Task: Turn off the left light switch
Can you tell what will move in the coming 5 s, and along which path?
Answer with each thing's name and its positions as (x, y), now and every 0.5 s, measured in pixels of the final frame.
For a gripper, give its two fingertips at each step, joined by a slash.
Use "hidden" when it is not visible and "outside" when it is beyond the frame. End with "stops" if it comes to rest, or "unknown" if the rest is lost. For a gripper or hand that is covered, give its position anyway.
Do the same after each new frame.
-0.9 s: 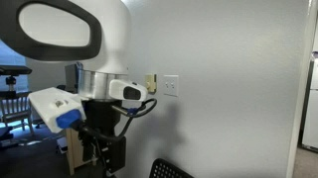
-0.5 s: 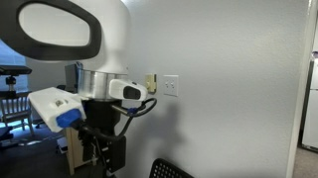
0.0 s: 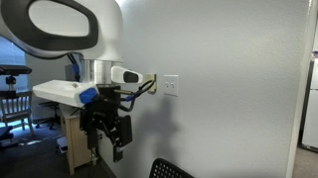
gripper: (118, 161)/(93, 149) (135, 120)/(110, 122) (143, 111)/(118, 116) (143, 109)/(119, 115) (149, 98)/(131, 107) (158, 87)/(145, 97) (159, 85)/(147, 95) (159, 83)/(149, 94) (162, 83)/(153, 94) (166, 81)/(158, 92) (166, 83)/(158, 93)

